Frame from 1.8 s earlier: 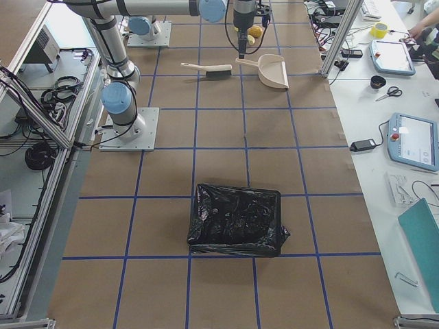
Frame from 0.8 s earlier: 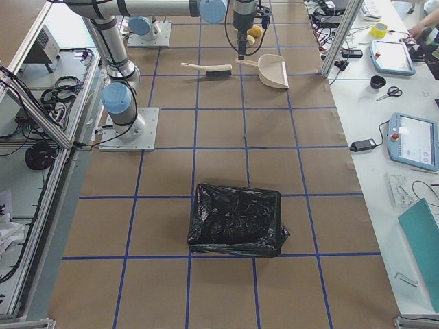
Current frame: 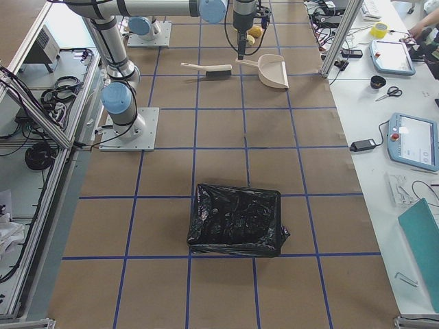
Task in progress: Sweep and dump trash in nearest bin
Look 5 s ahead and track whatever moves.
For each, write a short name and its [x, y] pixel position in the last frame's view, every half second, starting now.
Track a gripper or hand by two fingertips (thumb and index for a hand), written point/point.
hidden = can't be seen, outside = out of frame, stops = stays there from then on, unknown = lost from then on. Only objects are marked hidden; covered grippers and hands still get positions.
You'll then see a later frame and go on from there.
robot's left gripper: outside outside outside outside outside outside outside/[257, 8] [262, 19]/[263, 28] [259, 37]/[261, 47] [253, 51]/[254, 60] [247, 60]/[247, 70]
robot's right gripper: [241, 46]/[240, 60] [241, 46]/[240, 60] [241, 46]/[240, 60] [240, 46]/[240, 60] [229, 53]/[229, 67] [214, 52]/[215, 64] [203, 61]/[205, 72] [196, 64]/[197, 75] [192, 66]/[192, 76] stops

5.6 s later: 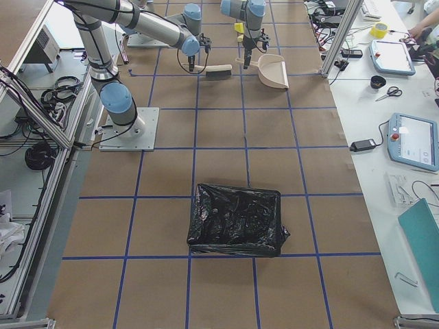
cream hand brush with dark bristles: [211, 70] [211, 70] [211, 70] [211, 69] [213, 70] [215, 66] [218, 60] [221, 55] [222, 48] [223, 43] [223, 40]
beige dustpan: [270, 70] [270, 70] [271, 64] [272, 51] [273, 33] [269, 20] [262, 8] [252, 5] [244, 4] [240, 5] [238, 6]
human hand: [414, 37]/[408, 35] [414, 37]/[408, 35] [414, 37]/[408, 35] [414, 37]/[408, 35] [414, 37]/[408, 35] [414, 37]/[408, 35] [414, 37]/[408, 35] [414, 37]/[408, 35] [414, 37]/[408, 35] [416, 35]/[411, 33] [421, 30]/[417, 29]
robot's left gripper: [245, 61]/[244, 70] [244, 63]/[244, 67] [245, 60]/[244, 63] [249, 37]/[248, 40] [252, 15]/[249, 18] [251, 2]/[247, 4] outside outside outside outside outside
robot's right gripper: [190, 68]/[191, 73] [190, 68]/[190, 72] [190, 68]/[189, 71] [190, 66]/[189, 69] [192, 62]/[190, 65] [197, 57]/[194, 60] [203, 48]/[199, 50] [207, 40]/[204, 42] [207, 36]/[204, 38] [208, 29]/[205, 31] [208, 27]/[205, 29]

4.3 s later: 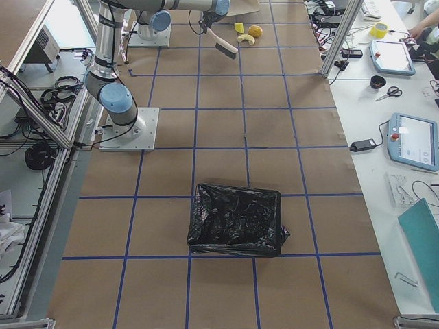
beige dustpan: [241, 5] [239, 6] [238, 6] [240, 8] [244, 9] [248, 9] [249, 9] [246, 8] [242, 6] [240, 7] [239, 9]
human hand: [414, 37]/[408, 35] [419, 32]/[414, 31] [424, 29]/[420, 28] [431, 36]/[427, 36] [431, 36]/[428, 37] [431, 36]/[428, 37] [432, 35]/[428, 37] [432, 35]/[429, 36] [433, 35]/[430, 35] stops

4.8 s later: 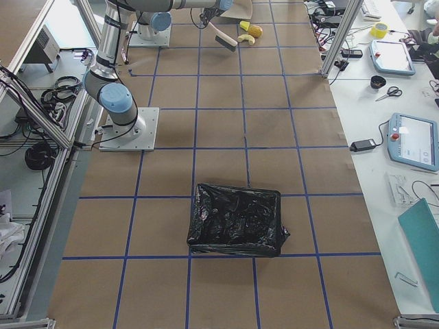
cream hand brush with dark bristles: [223, 37] [224, 36] [226, 35] [228, 34] [232, 33] [236, 31] [237, 28] [235, 23] [233, 19] [237, 23] [253, 31]
beige dustpan: [238, 9] [241, 10] [243, 11] stops
round orange bread roll: [255, 32] [255, 32] [255, 32] [255, 31] [256, 31] [257, 30] [259, 29] [262, 28] stops
pale curved croissant piece: [246, 39] [246, 39] [246, 39] [247, 39] [249, 38] [251, 37] [252, 36] [253, 33] stops
robot's right gripper: [207, 25]/[204, 27] [207, 25]/[205, 27] [209, 23]/[206, 25] [211, 22]/[208, 24] [213, 22]/[210, 24] [216, 25]/[214, 28] [218, 24]/[218, 27] [214, 22]/[214, 25] [210, 18]/[210, 22] [215, 18]/[214, 21] [234, 28]/[233, 31]

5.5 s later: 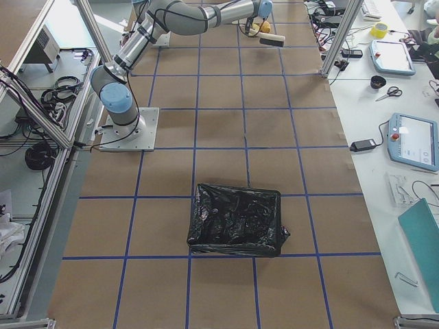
cream hand brush with dark bristles: [268, 38] [261, 36] [255, 28] [248, 19] [245, 11] [244, 14] [235, 31] [226, 49] [220, 58] [214, 65] [213, 67]
beige dustpan: [247, 12] [249, 12] [249, 13] [250, 13] [250, 13] [249, 12] [247, 7] [245, 1] hidden hidden hidden
round orange bread roll: [265, 27] [265, 27] [264, 23] [263, 18] [262, 16] [262, 16] hidden hidden hidden hidden hidden
pale curved croissant piece: [254, 30] [254, 28] [250, 25] [245, 21] [242, 18] [242, 18] hidden hidden hidden hidden hidden
human hand: [436, 36]/[434, 36] [436, 36]/[434, 37] [436, 36]/[434, 37] [436, 36]/[434, 37] [436, 36]/[434, 37] [434, 36]/[431, 37] [429, 36]/[425, 37] [423, 37]/[419, 38] [420, 38]/[416, 38] stops
robot's right gripper: [247, 33]/[246, 36] [240, 34]/[240, 37] [232, 29]/[233, 33] [226, 24]/[228, 27] [223, 11]/[224, 15] [227, 7]/[226, 11] [221, 25]/[220, 28] [206, 45]/[205, 48] [194, 59]/[193, 62] [191, 62]/[191, 65] [190, 65]/[190, 68]

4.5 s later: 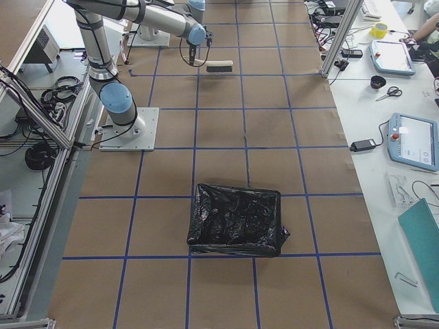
robot's right gripper: [191, 63]/[191, 66] [190, 65]/[190, 68] [190, 65]/[189, 68] [189, 66]/[189, 69] [190, 66]/[189, 69] [192, 62]/[191, 70] [208, 46]/[207, 56] [222, 22]/[223, 33] [229, 24]/[230, 37] [226, 27]/[228, 41] [235, 28]/[235, 41]

